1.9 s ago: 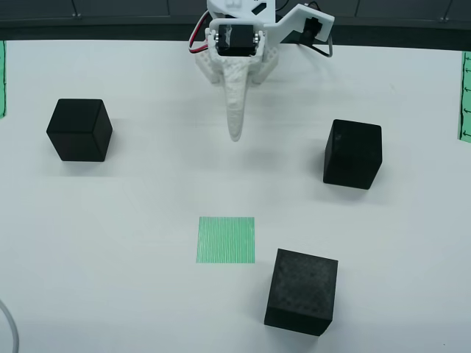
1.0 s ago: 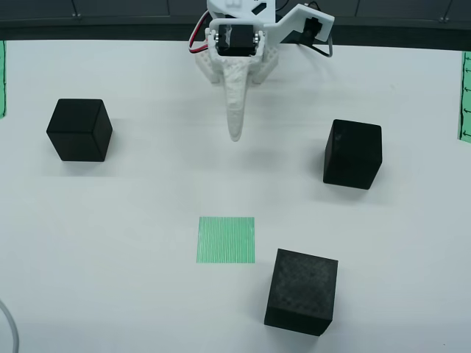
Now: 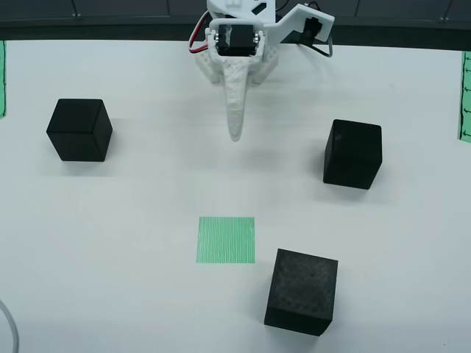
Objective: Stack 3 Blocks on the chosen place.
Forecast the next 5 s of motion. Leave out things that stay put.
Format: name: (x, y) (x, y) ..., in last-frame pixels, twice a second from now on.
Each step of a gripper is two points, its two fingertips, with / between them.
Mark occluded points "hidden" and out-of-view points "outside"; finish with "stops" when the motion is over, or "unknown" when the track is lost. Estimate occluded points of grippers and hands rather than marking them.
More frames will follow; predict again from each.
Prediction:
black cube: (301, 292) (301, 292) (301, 292) (301, 292) (301, 292) (301, 292) (301, 293) (301, 293) (300, 294) (273, 257) (244, 227)
gripper: (236, 141)/(236, 141) (232, 144)/(232, 144) (234, 123)/(234, 123) (199, 137)/(209, 134) (245, 196)/(297, 200) (274, 249)/(344, 261) (274, 264)/(345, 275) (274, 278)/(344, 288) (275, 287)/(329, 294) (251, 250)/(302, 256) (221, 219)/(272, 225)

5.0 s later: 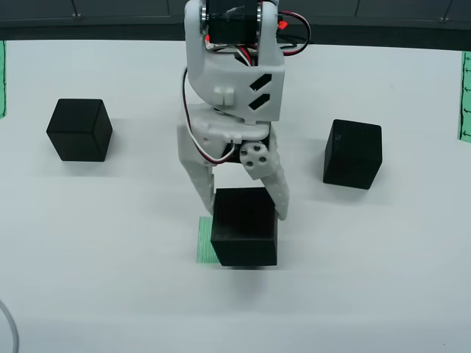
black cube: (244, 227) (226, 227) (218, 229) (222, 227) (227, 225) stops
gripper: (221, 219)/(272, 225) (195, 213)/(243, 219) (195, 222)/(242, 228) (203, 213)/(254, 218) (202, 198)/(261, 202) (280, 154)/(344, 150) (343, 144)/(403, 142) (338, 131)/(398, 133) (323, 132)/(381, 138) (323, 148)/(379, 155) (324, 154)/(367, 160)

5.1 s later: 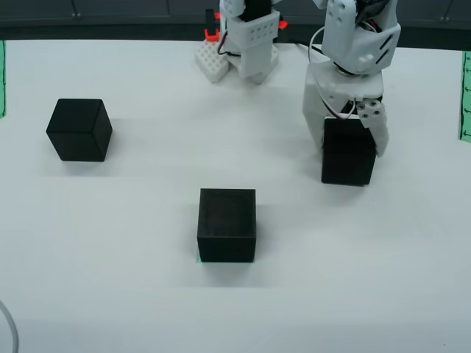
black cube: (349, 152) (318, 142) (262, 141) (228, 154) (220, 172) (217, 184) (222, 186) stops
gripper: (325, 153)/(368, 159) (305, 148)/(354, 152) (237, 135)/(290, 140) (189, 165)/(244, 173) (185, 183)/(239, 192) (189, 184)/(250, 193) (187, 184)/(258, 195) (127, 147)/(186, 173) (77, 92)/(81, 129) (77, 80)/(65, 115) (78, 97)/(67, 133)

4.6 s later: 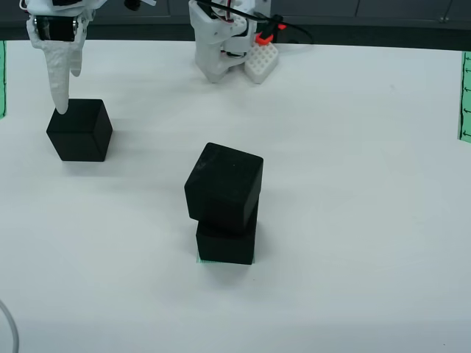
black cube: (80, 130) (80, 130) (81, 130) (82, 128) (77, 130) (56, 111) (108, 124) (160, 136) (205, 136) (221, 131) (217, 144)
gripper: (78, 81)/(66, 115) (76, 98)/(65, 136) (79, 107)/(71, 145) (89, 111)/(85, 141) (83, 112)/(81, 141) (59, 92)/(63, 118) (79, 51)/(117, 62) (127, 108)/(184, 117) (192, 125)/(253, 127) (180, 120)/(240, 128) (180, 139)/(237, 147)

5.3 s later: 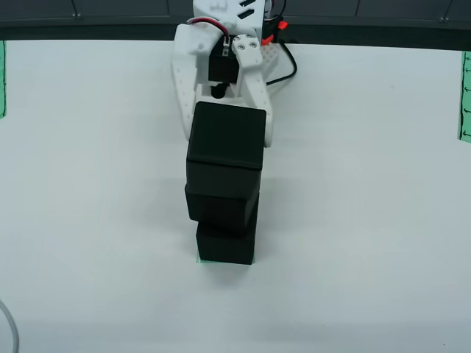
gripper: (193, 142)/(249, 149) (193, 140)/(253, 147) (182, 135)/(253, 145) (190, 125)/(263, 134) (194, 103)/(267, 103) (209, 47)/(212, 46) (217, 88)/(217, 88) (216, 142)/(216, 142) stops

